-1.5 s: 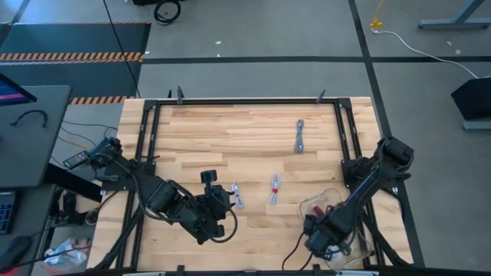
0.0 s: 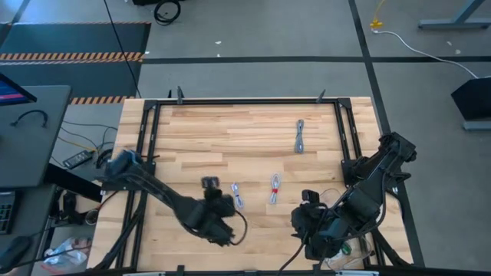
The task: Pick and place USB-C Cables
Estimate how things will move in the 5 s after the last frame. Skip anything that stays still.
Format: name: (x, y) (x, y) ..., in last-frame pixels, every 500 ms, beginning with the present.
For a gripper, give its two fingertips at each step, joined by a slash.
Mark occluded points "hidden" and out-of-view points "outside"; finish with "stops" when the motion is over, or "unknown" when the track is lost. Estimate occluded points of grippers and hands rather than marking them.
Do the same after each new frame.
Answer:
lavender coiled cable: (237, 195) hidden hidden hidden hidden hidden (223, 198) (217, 226) (217, 227) (238, 234) (249, 224)
robot's left gripper: (221, 192)/(222, 199) (236, 199)/(235, 204) (239, 198)/(237, 203) (238, 198)/(234, 205) (241, 194)/(239, 200) (227, 179)/(227, 179) (232, 195)/(232, 195) (221, 233)/(221, 233) (224, 230)/(224, 230) (238, 230)/(238, 230) (256, 221)/(256, 221)
robot's right gripper: (293, 235)/(293, 222) (292, 237)/(292, 223) (292, 232)/(290, 218) (303, 222)/(295, 206) (301, 227)/(293, 211) (304, 218)/(297, 202) (299, 206)/(293, 189) (263, 211)/(260, 196) (237, 231)/(232, 218) (262, 191)/(261, 177) (266, 210)/(263, 195)

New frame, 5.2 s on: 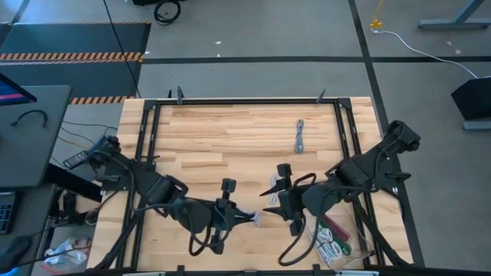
lavender coiled cable: (252, 218) (251, 218) (251, 218) (252, 215) (262, 200) (281, 179) hidden hidden hidden hidden hidden
robot's left gripper: (253, 219)/(253, 220) (249, 220)/(249, 220) (250, 217)/(250, 217) (249, 217)/(249, 217) (249, 224)/(247, 230) (235, 210)/(235, 220) (237, 212)/(237, 220) (241, 208)/(241, 217) stops
robot's right gripper: (264, 211)/(261, 197) (258, 219)/(254, 203) (254, 230)/(248, 215) (252, 223)/(252, 222) (261, 186)/(261, 185) (294, 184)/(295, 183) (325, 212)/(325, 212) (329, 236)/(329, 236) (328, 248)/(328, 248) (320, 248)/(321, 246) (319, 244)/(322, 234)

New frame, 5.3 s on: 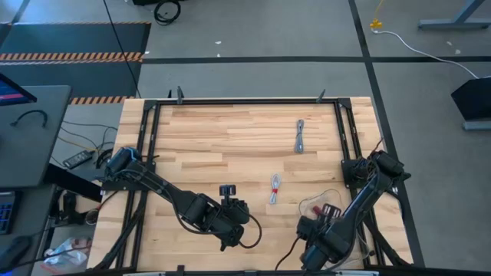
lavender coiled cable: hidden hidden (317, 241) (316, 236) (305, 236) (297, 237) (276, 225) (248, 222) (242, 227) (242, 233) (241, 232)
clear plastic container: (335, 229) (334, 229) (333, 229) (332, 227) (322, 224) (315, 223) (295, 213) (268, 213) (261, 218) (259, 223) (258, 222)
dark red coiled cable: (331, 223) (331, 224) (331, 224) (333, 223) (326, 223) (319, 223) (301, 215) (277, 214) (273, 221) (275, 228) (272, 228)
green coiled cable: hidden hidden (334, 238) (335, 236) (322, 236) (314, 236) (292, 223) (265, 221) (260, 228) (262, 235) (259, 234)
white coiled cable: hidden hidden (328, 244) (327, 241) (313, 239) (305, 238) (283, 224) (256, 221) (250, 226) (251, 233) (249, 232)
robot's left gripper: (243, 208)/(243, 216) (242, 207)/(242, 216) (239, 206)/(239, 214) (239, 206)/(239, 214) (239, 206)/(239, 214) (233, 204)/(234, 212) (226, 202)/(228, 210) (223, 204)/(225, 212) (200, 201)/(203, 208) (221, 230)/(220, 238) (234, 238)/(231, 245)
robot's right gripper: (318, 237)/(322, 225) (307, 216)/(309, 204) (316, 199)/(316, 188) (324, 193)/(326, 183) (325, 190)/(325, 189) (322, 189)/(322, 189) (309, 181)/(310, 181) (290, 186)/(290, 186) (282, 194)/(282, 194) (285, 198)/(285, 198) (284, 198)/(284, 198)

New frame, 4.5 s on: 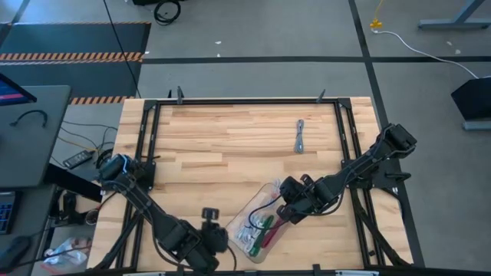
lavender coiled cable: (242, 233) (241, 232) (239, 231) (234, 225) (230, 204) (233, 181) hidden (232, 166) (233, 170) stops
clear plastic container: (259, 223) (258, 222) (257, 221) (251, 214) (245, 195) (248, 174) (249, 159) (248, 157) (247, 162) stops
dark red coiled cable: (275, 228) (272, 228) (269, 227) (262, 217) (256, 197) (256, 179) (257, 166) (258, 165) (258, 170) stops
green coiled cable: (262, 235) (259, 234) (256, 234) (250, 224) (246, 205) (246, 188) (247, 174) (246, 172) (246, 177) stops
white coiled cable: (251, 233) (249, 232) (247, 232) (241, 224) (237, 204) (238, 185) (239, 170) (239, 169) (238, 173) stops
robot's left gripper: (221, 230)/(220, 238) (234, 238)/(231, 245) (237, 233)/(235, 238) (225, 226)/(225, 226) (224, 211)/(223, 212) (224, 193)/(223, 193) (226, 172)/(226, 173) (221, 171)/(221, 172) (218, 176)/(217, 177) (222, 176)/(222, 179) (224, 172)/(223, 178)
robot's right gripper: (285, 198)/(285, 198) (284, 198)/(284, 198) (282, 199)/(282, 199) (270, 193)/(270, 193) (260, 169)/(260, 169) (257, 151)/(257, 151) (260, 139)/(260, 139) (265, 140)/(265, 140) (260, 147)/(260, 147) (258, 148)/(259, 146) (258, 149)/(260, 143)

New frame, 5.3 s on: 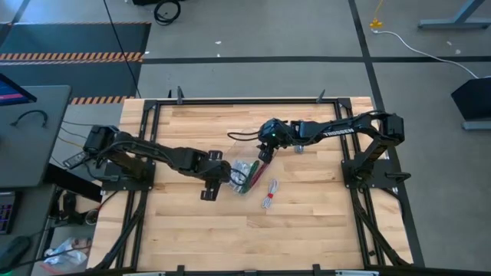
robot's left gripper: (224, 173)/(223, 179) (224, 180)/(223, 186) (223, 179)/(222, 185) (224, 180)/(223, 186) (226, 176)/(225, 182) (222, 175)/(221, 183) (206, 195)/(206, 203) (206, 189)/(206, 197) (208, 179)/(209, 186) (214, 155)/(217, 162) (213, 125)/(218, 130)
robot's right gripper: (257, 148)/(260, 141) (252, 146)/(256, 139) (253, 139)/(256, 131) (256, 135)/(260, 127) (256, 136)/(260, 128) (262, 139)/(266, 132) (265, 139)/(269, 131) (261, 133)/(265, 126) (262, 126)/(263, 126) (267, 125)/(267, 125) (263, 136)/(263, 136)

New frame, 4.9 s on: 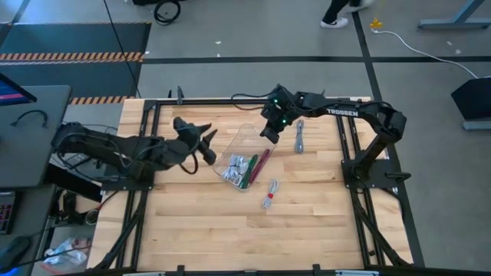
dark red coiled cable: (259, 166) (259, 166) (259, 166) (259, 166) (259, 166) (260, 167) (261, 171) (262, 174) stops
robot's left gripper: (213, 127)/(218, 131) (214, 122)/(219, 127) (213, 118)/(217, 123) (211, 113)/(216, 117) (210, 112)/(215, 117) (210, 112)/(215, 117) (210, 113)/(215, 117) (212, 115)/(216, 119) (211, 117)/(216, 122) (214, 120)/(218, 125) (215, 120)/(219, 125)
robot's right gripper: (260, 135)/(260, 135) (278, 107)/(279, 105) (259, 102)/(259, 102) (235, 109)/(235, 109) (234, 119)/(234, 119) (245, 125)/(245, 125) (259, 130)/(259, 130) (270, 106)/(270, 106) (294, 100)/(296, 98) (298, 129)/(302, 128) (295, 138)/(301, 136)

